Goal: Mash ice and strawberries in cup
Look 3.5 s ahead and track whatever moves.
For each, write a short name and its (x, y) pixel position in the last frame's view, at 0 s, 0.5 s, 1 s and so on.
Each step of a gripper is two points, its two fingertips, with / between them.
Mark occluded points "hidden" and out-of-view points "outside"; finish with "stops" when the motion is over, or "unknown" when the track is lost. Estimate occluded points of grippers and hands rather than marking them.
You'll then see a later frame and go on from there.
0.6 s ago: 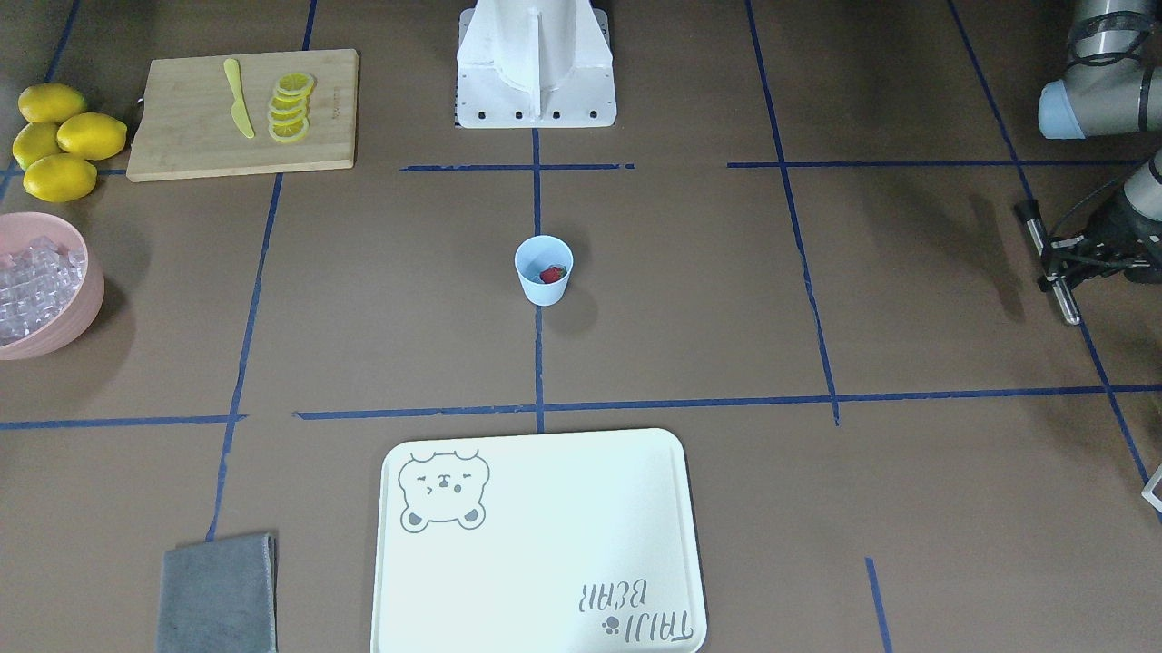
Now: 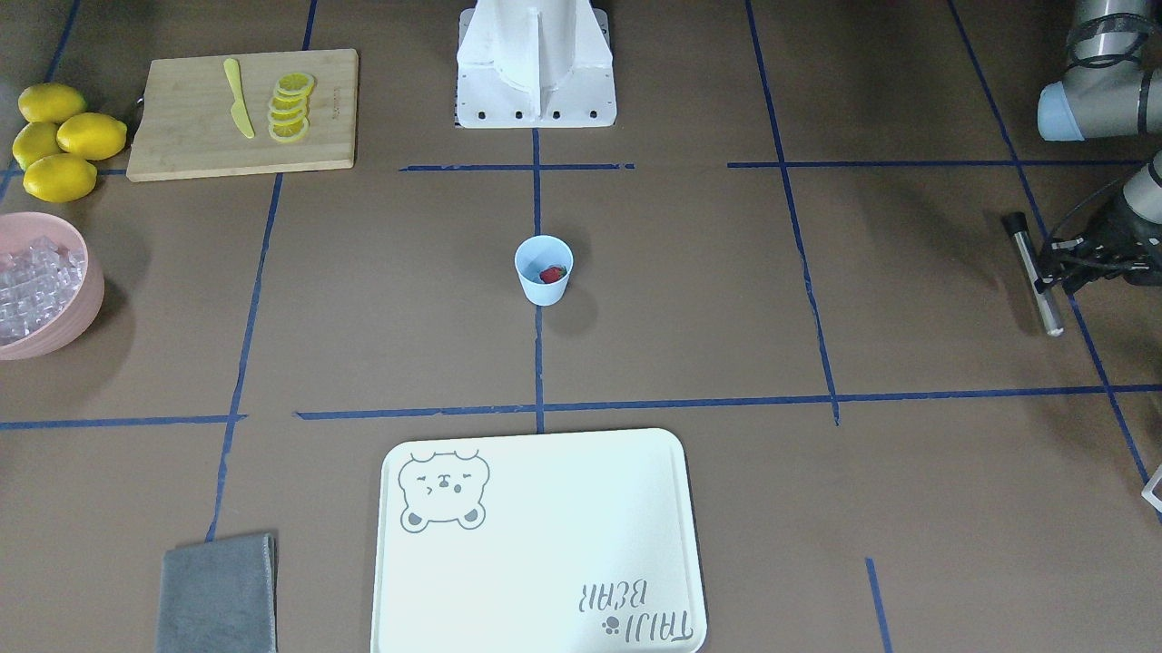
robot's left gripper: (1063, 294)/(1039, 294) (1098, 294)/(1038, 295) (1138, 274)/(1073, 270) outside/(1155, 220) outside outside stops

